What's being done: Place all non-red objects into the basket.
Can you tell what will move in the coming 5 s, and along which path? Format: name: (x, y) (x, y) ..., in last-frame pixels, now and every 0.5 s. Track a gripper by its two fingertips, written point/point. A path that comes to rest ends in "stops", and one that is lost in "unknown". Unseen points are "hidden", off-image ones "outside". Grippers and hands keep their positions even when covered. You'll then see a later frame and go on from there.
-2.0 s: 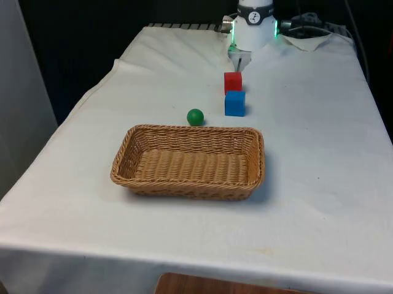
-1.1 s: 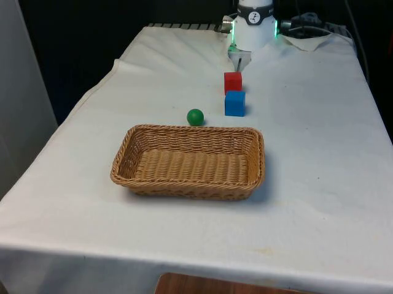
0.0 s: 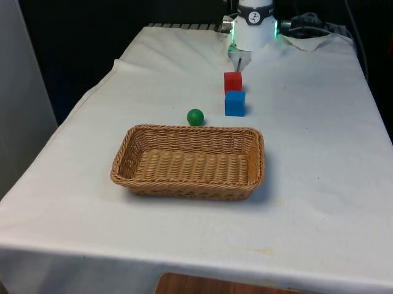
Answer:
black two-finger gripper: (232, 11)/(275, 9) (229, 18)/(273, 15) (229, 26)/(272, 22) (229, 33)/(271, 30) (228, 41)/(270, 38) (227, 51)/(268, 48) (226, 56)/(266, 54) (225, 62)/(264, 60) (221, 70)/(259, 68) (216, 75)/(253, 75) (215, 83)/(251, 83)

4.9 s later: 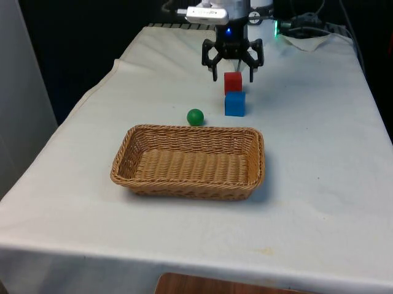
blue cube: (235, 104) (235, 104) (235, 104) (235, 104) (235, 104) (232, 104) (234, 90) (235, 77) (236, 64) (236, 52) (233, 49)
black two-finger gripper: (215, 81)/(251, 81) (214, 89)/(250, 91) (215, 97)/(250, 99) (216, 104)/(251, 106) (216, 105)/(249, 107) (222, 108)/(243, 110) (223, 95)/(246, 95) (225, 82)/(248, 81) (224, 70)/(248, 69) (224, 58)/(249, 57) (221, 55)/(247, 54)

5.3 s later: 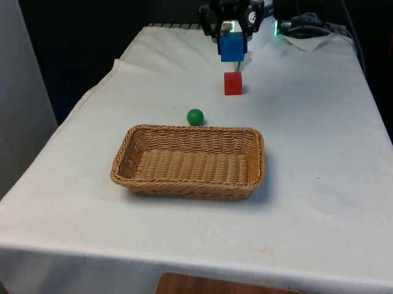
blue cube: (232, 47) (235, 56) (234, 67) (220, 84) (207, 101) (190, 117) (175, 135) (170, 151) (170, 159) stops
black two-finger gripper: (220, 54)/(246, 53) (222, 63)/(248, 62) (220, 74)/(248, 73) (207, 90)/(234, 91) (193, 107)/(221, 109) (177, 123)/(205, 126) (163, 139)/(190, 143) (154, 153)/(183, 157) (149, 153)/(184, 158) (144, 145)/(187, 150) (149, 122)/(192, 126)

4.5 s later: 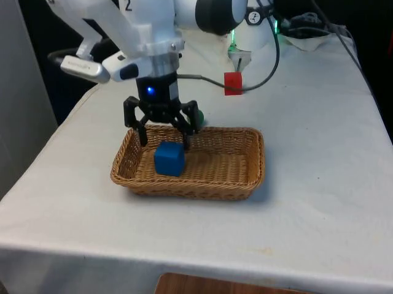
black two-finger gripper: (144, 145)/(187, 150) (149, 122)/(192, 126) (154, 99)/(198, 102) (159, 75)/(204, 78) (165, 75)/(209, 75) (170, 73)/(212, 72) (175, 73)/(215, 70) (177, 81)/(216, 78) (177, 90)/(216, 88) (177, 101)/(214, 99) (180, 110)/(217, 108)

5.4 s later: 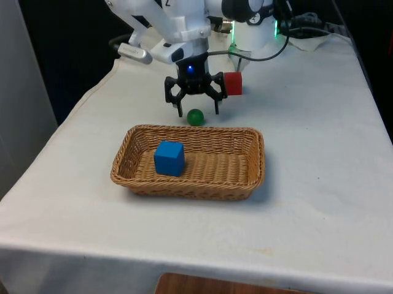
green ball: (195, 118) (195, 118) (195, 118) (195, 118) (196, 118) (198, 118) (198, 117) (197, 112) (198, 98) (199, 80) (208, 75)
black two-finger gripper: (181, 116)/(217, 114) (181, 120)/(217, 118) (181, 123)/(217, 121) (181, 123)/(217, 121) (182, 123)/(215, 122) (188, 124)/(209, 124) (189, 124)/(208, 124) (189, 120)/(208, 120) (189, 106)/(210, 105) (190, 90)/(211, 88) (199, 85)/(221, 83)

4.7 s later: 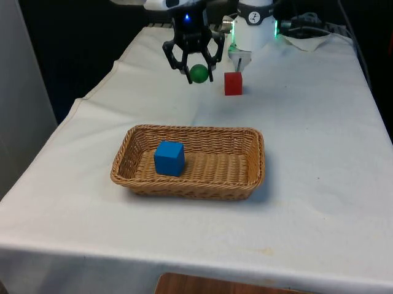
green ball: (199, 73) (214, 76) (226, 83) (230, 105) (231, 127) (231, 140) (231, 149) (231, 159) stops
black two-finger gripper: (190, 83)/(212, 81) (204, 86)/(227, 84) (216, 93)/(239, 91) (220, 115)/(243, 113) (221, 137)/(245, 135) (218, 145)/(248, 141) (214, 149)/(252, 144) (209, 154)/(255, 147) (208, 131)/(255, 124) (208, 108)/(255, 101) (206, 94)/(253, 87)

